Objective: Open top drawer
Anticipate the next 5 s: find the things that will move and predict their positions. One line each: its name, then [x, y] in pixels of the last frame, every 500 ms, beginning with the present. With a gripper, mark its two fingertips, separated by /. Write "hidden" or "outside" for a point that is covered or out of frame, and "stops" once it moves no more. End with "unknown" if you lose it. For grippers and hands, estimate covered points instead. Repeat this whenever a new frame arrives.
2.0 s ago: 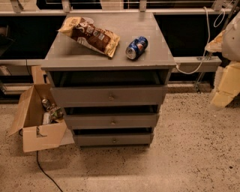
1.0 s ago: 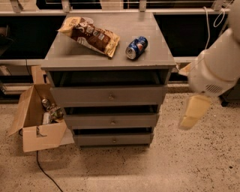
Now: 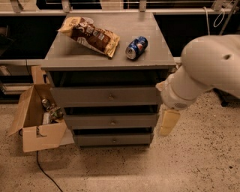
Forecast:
robot gripper with yellow fingers: [156, 86]/[163, 135] [143, 87]/[152, 130] [135, 85]/[144, 123] [133, 81]/[141, 117] [135, 80]/[142, 113] [138, 80]/[143, 109] [140, 85]/[143, 105] [141, 90]/[143, 103] [142, 96]/[143, 102] [141, 86]/[143, 110] [141, 82]/[144, 113]

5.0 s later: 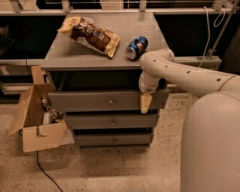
gray top drawer: [109, 92] [109, 92] [109, 94] [109, 96] [109, 96] [109, 97] [109, 97] [109, 98] [109, 100] [108, 104] [108, 106]
robot gripper with yellow fingers: [141, 82]/[144, 113] [141, 84]/[144, 112] [143, 99]/[143, 105] [143, 102]/[144, 107] [143, 103]/[144, 108] [144, 101]/[145, 112] [144, 92]/[147, 124] [145, 87]/[150, 132] [146, 92]/[150, 133] [147, 113]/[149, 128] [147, 109]/[150, 130]

